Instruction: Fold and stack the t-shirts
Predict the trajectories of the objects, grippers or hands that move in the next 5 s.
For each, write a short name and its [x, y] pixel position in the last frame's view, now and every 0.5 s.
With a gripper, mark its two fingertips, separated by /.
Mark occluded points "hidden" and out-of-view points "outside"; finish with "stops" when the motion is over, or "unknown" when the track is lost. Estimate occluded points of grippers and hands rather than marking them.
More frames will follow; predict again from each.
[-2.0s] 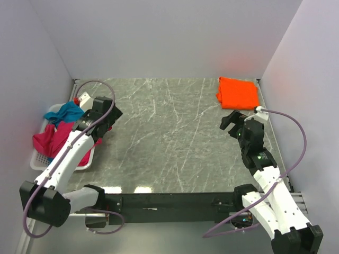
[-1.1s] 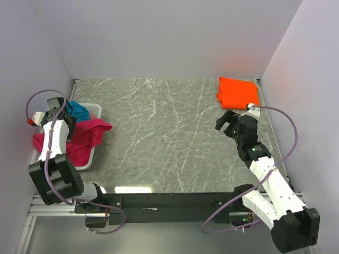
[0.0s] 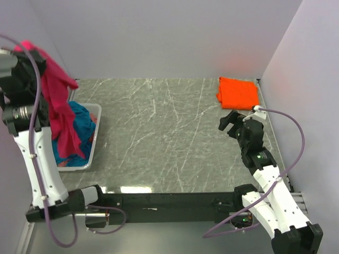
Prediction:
crimson t-shirt: [55, 98] [141, 61] [165, 99] [181, 126] [181, 126] [181, 126] [182, 125] [183, 121] [180, 113] [176, 100] [175, 74]
robot's left gripper: [36, 49]/[36, 49] [135, 24]/[135, 24] [132, 93]/[147, 86] [132, 139]/[146, 130] [144, 145]/[154, 139] [154, 143]/[154, 143] [151, 141]/[151, 141] [146, 118]/[146, 118] [112, 83]/[112, 83] [117, 48]/[117, 48] [107, 9]/[107, 9]
robot's right gripper: [222, 119]/[238, 125] [226, 119]/[242, 127] [232, 124]/[247, 133] [219, 133]/[233, 142] [213, 136]/[226, 145] [210, 138]/[221, 146] [212, 140]/[213, 141] [220, 124]/[220, 124] [251, 102]/[251, 102] [246, 67]/[246, 67] [256, 24]/[256, 24]

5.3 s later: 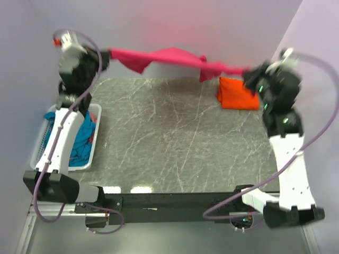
crimson t-shirt: [174, 60] [174, 109] [176, 122] [176, 127] [176, 127] [176, 127] [176, 126] [189, 121] [207, 118] [181, 85] [174, 70]
robot's left gripper: [109, 52]/[109, 52] [117, 143]/[121, 138] [108, 143]/[120, 129] [121, 156]/[134, 146] [127, 160]/[130, 158] [129, 155]/[129, 155] [129, 151]/[129, 151] [124, 117]/[124, 117] [89, 74]/[89, 74] [96, 30]/[96, 30] [84, 42]/[84, 42]
robot's right gripper: [244, 71]/[244, 71] [216, 150]/[220, 153] [222, 137]/[231, 143] [223, 149]/[233, 156] [223, 150]/[232, 157] [222, 152]/[231, 159] [222, 159]/[222, 159] [245, 112]/[245, 112] [300, 82]/[300, 82] [256, 45]/[256, 45] [249, 61]/[249, 61]

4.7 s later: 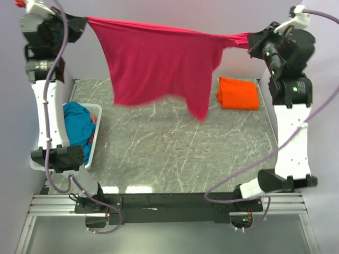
crimson t-shirt: [165, 62] [178, 81] [178, 119] [178, 119] [178, 119] [178, 119] [178, 120] [178, 121] [178, 123] [179, 129] [182, 118]
robot's left gripper: [84, 18]/[84, 18] [100, 108]/[100, 107] [100, 142]/[109, 127] [118, 153]/[131, 141] [126, 154]/[129, 151] [124, 153]/[124, 153] [123, 153]/[123, 153] [123, 152]/[123, 152] [120, 156]/[120, 156] [118, 162]/[118, 162] [121, 138]/[121, 138]
robot's right gripper: [252, 34]/[252, 34] [226, 114]/[226, 114] [217, 142]/[228, 148] [225, 140]/[238, 148] [229, 142]/[241, 151] [230, 146]/[240, 154] [227, 150]/[234, 155] [230, 150]/[230, 150] [233, 158]/[233, 158] [235, 169]/[235, 169] [243, 136]/[243, 136]

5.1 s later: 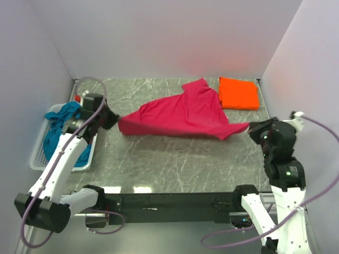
crimson t-shirt: [183, 115] [194, 118] [157, 130] [94, 150] [118, 147] [152, 131] [165, 124] [169, 121] [159, 123] [154, 125] [154, 125]
robot's left gripper: [120, 118]/[120, 118] [94, 67]/[94, 67] [52, 67]/[52, 67] [116, 84]/[116, 84] [132, 79]/[132, 79] [188, 50]/[188, 50] [134, 79]/[134, 79] [117, 109]/[117, 109] [98, 110]/[98, 110] stops
robot's right gripper: [251, 122]/[251, 122] [308, 73]/[308, 73] outside [242, 82]/[242, 82] [209, 115]/[215, 117] [230, 108]/[243, 118] [219, 120]/[233, 128] [201, 125]/[211, 130] [198, 108]/[206, 113] [184, 108]/[192, 111] [183, 112]/[187, 114]

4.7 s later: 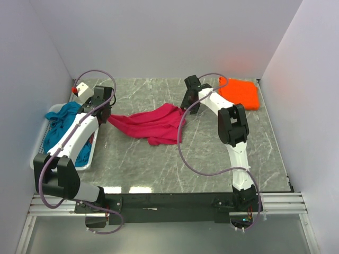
crimson t-shirt: [154, 125] [155, 124] [161, 117] [171, 117] [195, 126] [200, 140] [195, 146] [194, 146] [194, 146] [190, 136] [182, 107]
robot's left gripper: [99, 111]/[99, 111] [99, 112]/[99, 112] [99, 106]/[99, 106] [86, 95]/[86, 95] [61, 83]/[61, 83] [113, 103]/[113, 103] [122, 123]/[122, 123] [121, 122]/[121, 122] [120, 123]/[120, 123] [120, 116]/[120, 116] [115, 85]/[115, 85]
robot's right gripper: [183, 111]/[190, 114] [183, 114]/[183, 114] [198, 102]/[198, 102] [245, 87]/[245, 87] [312, 87]/[312, 87] [266, 77]/[266, 77] [207, 111]/[223, 114] [170, 188]/[182, 179] [180, 190]/[180, 190] [211, 130]/[211, 130] [247, 77]/[247, 77]

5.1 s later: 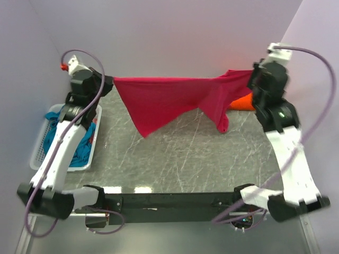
crimson t-shirt: [180, 97] [201, 106] [187, 143] [171, 150] [169, 143] [168, 143] [166, 146] [164, 150] stops
robot's left gripper: [111, 77]/[111, 77] [75, 60]/[75, 60] [109, 68]/[109, 68] [128, 101]/[128, 101] [124, 90]/[124, 90] [124, 101]/[124, 101] [121, 101]/[121, 101] [116, 107]/[116, 107] [113, 111]/[113, 111] [110, 116]/[117, 111] [119, 109]/[132, 100]
robot's right gripper: [259, 72]/[259, 72] [333, 77]/[333, 77] [270, 69]/[270, 69] [213, 98]/[213, 98] [210, 93]/[210, 93] [206, 107]/[206, 107] [211, 118]/[211, 118] [206, 137]/[206, 137] [205, 148]/[205, 148] [195, 158]/[203, 156] [197, 136]/[211, 138]

